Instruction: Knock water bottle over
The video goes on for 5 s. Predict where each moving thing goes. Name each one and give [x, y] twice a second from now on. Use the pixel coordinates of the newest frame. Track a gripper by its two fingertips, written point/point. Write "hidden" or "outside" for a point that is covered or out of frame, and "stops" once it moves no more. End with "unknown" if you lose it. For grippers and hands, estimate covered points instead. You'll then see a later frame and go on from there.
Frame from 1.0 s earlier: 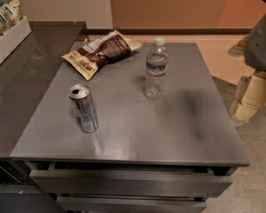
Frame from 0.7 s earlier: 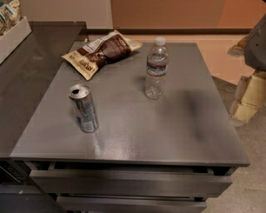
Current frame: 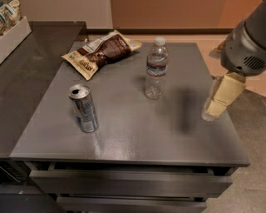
clear plastic water bottle: [157, 70] [157, 70] [157, 70] [157, 70] [157, 70] [159, 69] [166, 69] [173, 69] [177, 75] [176, 86] [172, 95]
robot gripper: [207, 117]/[212, 55] [184, 107]/[194, 53] [160, 98]/[177, 52] [149, 87]/[167, 49] [145, 78]/[157, 56] [146, 73]/[151, 63] [152, 75]/[156, 64] [158, 76]/[162, 66] [164, 84]/[166, 74] [165, 95]/[167, 84] [161, 104]/[163, 93]

